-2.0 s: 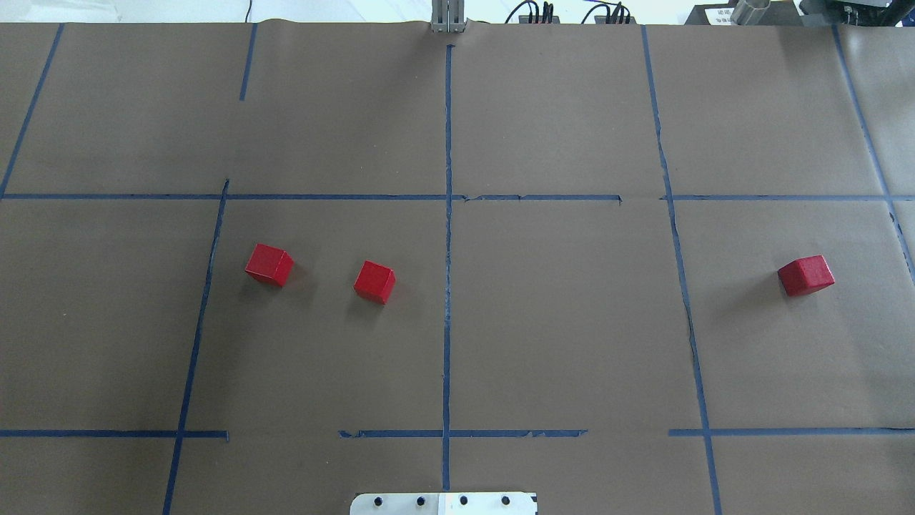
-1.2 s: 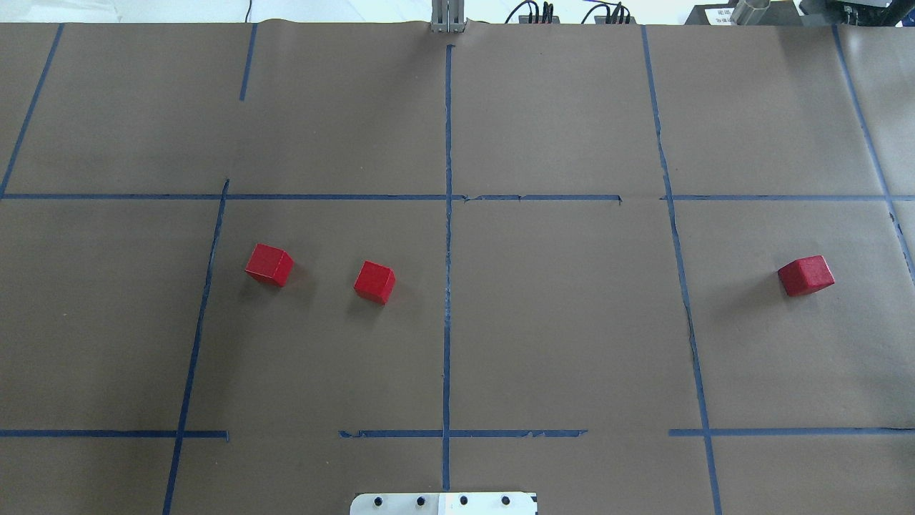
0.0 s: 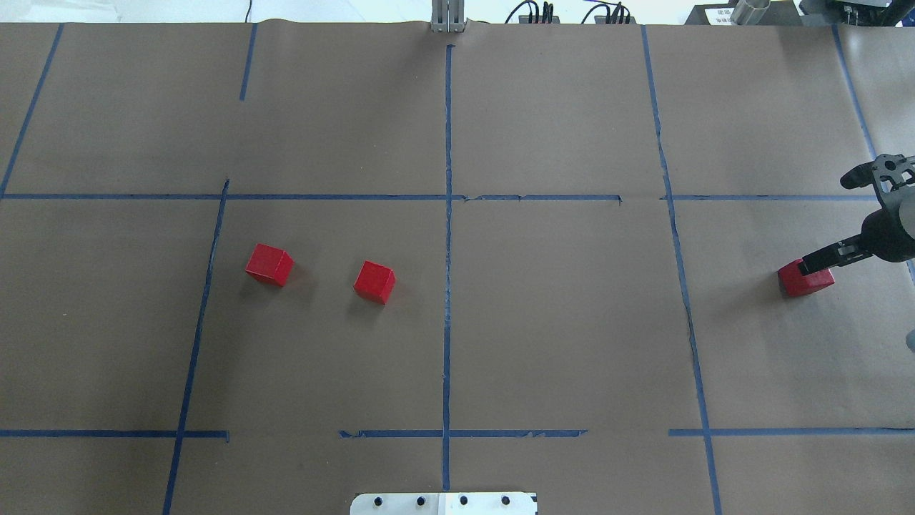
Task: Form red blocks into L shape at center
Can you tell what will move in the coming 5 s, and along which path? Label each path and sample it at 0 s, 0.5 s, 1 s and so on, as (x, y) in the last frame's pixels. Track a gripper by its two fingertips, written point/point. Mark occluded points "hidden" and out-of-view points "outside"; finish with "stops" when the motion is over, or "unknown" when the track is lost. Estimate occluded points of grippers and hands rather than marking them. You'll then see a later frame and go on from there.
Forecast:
red block: (805, 276) (805, 276) (805, 276) (794, 268) (689, 246) (539, 268) (455, 287) (443, 295) (444, 300) stops
robot's right gripper: (799, 273)/(844, 260) (786, 283)/(831, 271) (778, 284)/(809, 275) (766, 273)/(792, 265) (665, 248)/(693, 243) (515, 269)/(547, 269) (434, 288)/(465, 291) (428, 298)/(459, 300) stops

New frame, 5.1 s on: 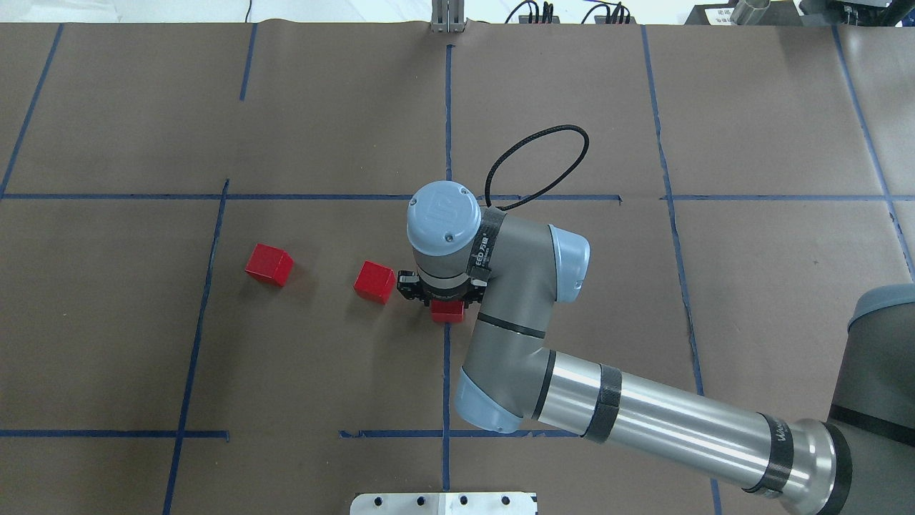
robot's left gripper: outside outside outside outside outside outside/(7, 188) (122, 188)/(168, 207) (249, 234)/(302, 249) (322, 267)/(375, 278) (344, 267)/(395, 276) (352, 271)/(401, 279)
robot's right gripper: (428, 303)/(463, 305) (417, 292)/(471, 293) (433, 244)/(490, 245) (534, 175)/(591, 171) (720, 157)/(772, 138) (913, 235)/outside outside outside stops

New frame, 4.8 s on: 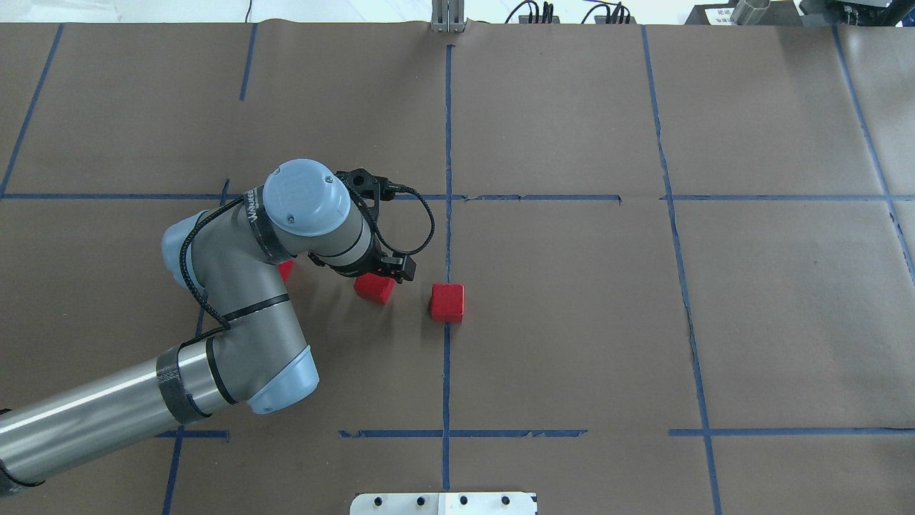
red block: (375, 282) (375, 280) (376, 279) (386, 274) (424, 258) (443, 257) (447, 265) (448, 270) stops
robot's left gripper: (350, 269)/(400, 278) (356, 277)/(399, 285) (360, 284)/(396, 290) (371, 274)/(402, 277) (420, 254)/(450, 253) (431, 265)/(461, 263) (433, 273)/(463, 271) (434, 277)/(464, 276) stops

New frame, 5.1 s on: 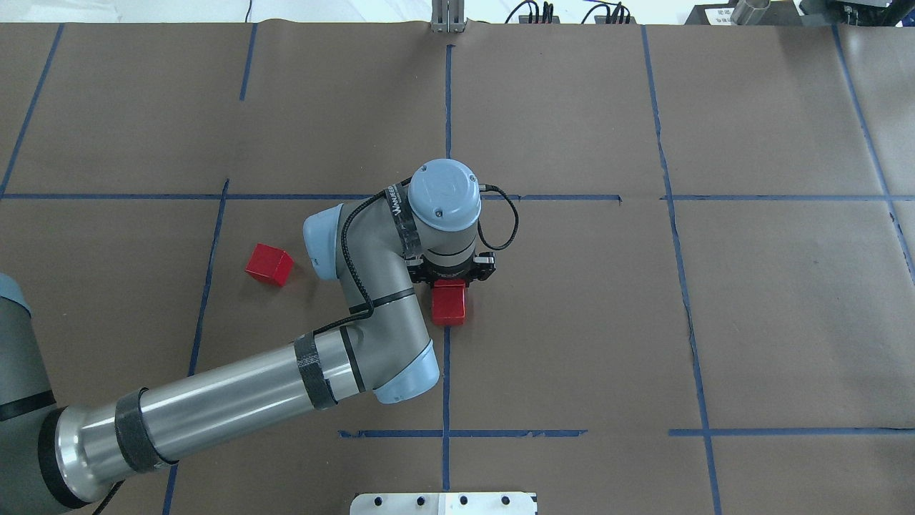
robot's left gripper: (436, 284)/(466, 283) (437, 284)/(467, 283) (435, 283)/(469, 282) (432, 280)/(470, 279) (421, 254)/(474, 253) (352, 226)/(407, 235) (274, 218)/(325, 233) (247, 228)/(296, 243) (246, 237)/(295, 250) (247, 246)/(297, 257) (257, 263)/(301, 274)

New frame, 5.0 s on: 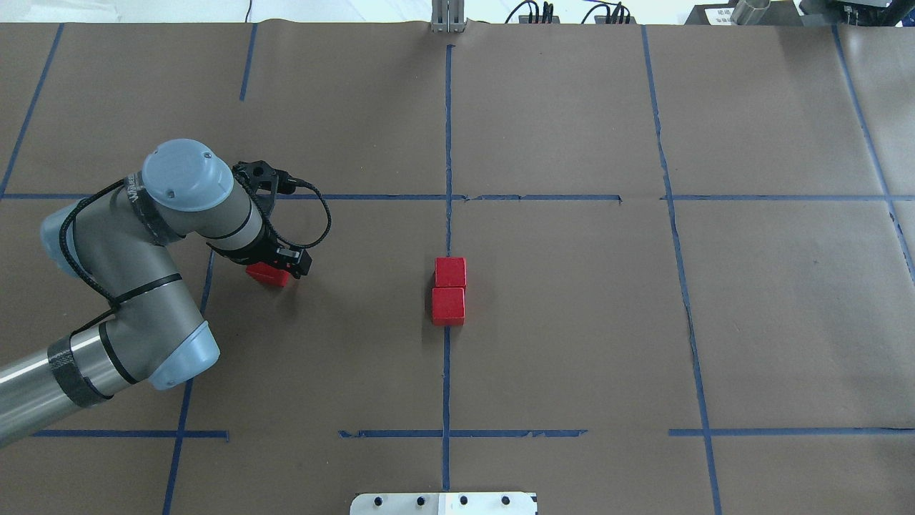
red block: (269, 265) (286, 263) (311, 256) (337, 249) (366, 248) (391, 256) (410, 266) (416, 269) (416, 271) stops
robot's left gripper: (256, 262)/(301, 273) (276, 263)/(305, 270) (308, 250)/(340, 250) (327, 257)/(355, 239) (361, 263)/(373, 233) (390, 271)/(394, 240) (411, 286)/(415, 256) (418, 285)/(421, 255) (418, 290)/(422, 260) stops

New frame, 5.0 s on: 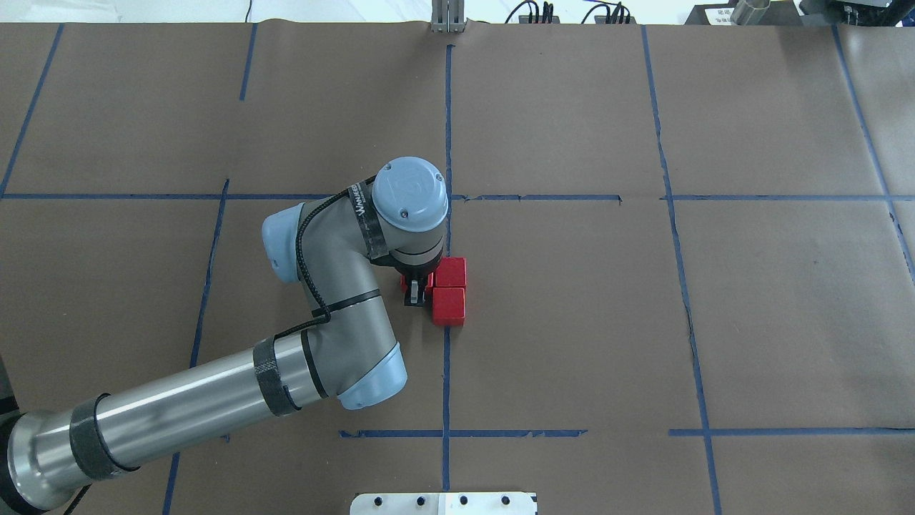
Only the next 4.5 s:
robot's left gripper: (419, 293)/(421, 264) (419, 294)/(421, 264) (419, 294)/(421, 263) (420, 296)/(422, 260) (416, 294)/(423, 245) (400, 292)/(415, 240) (318, 295)/(361, 247) (206, 266)/(269, 246) (66, 228)/(131, 238) outside

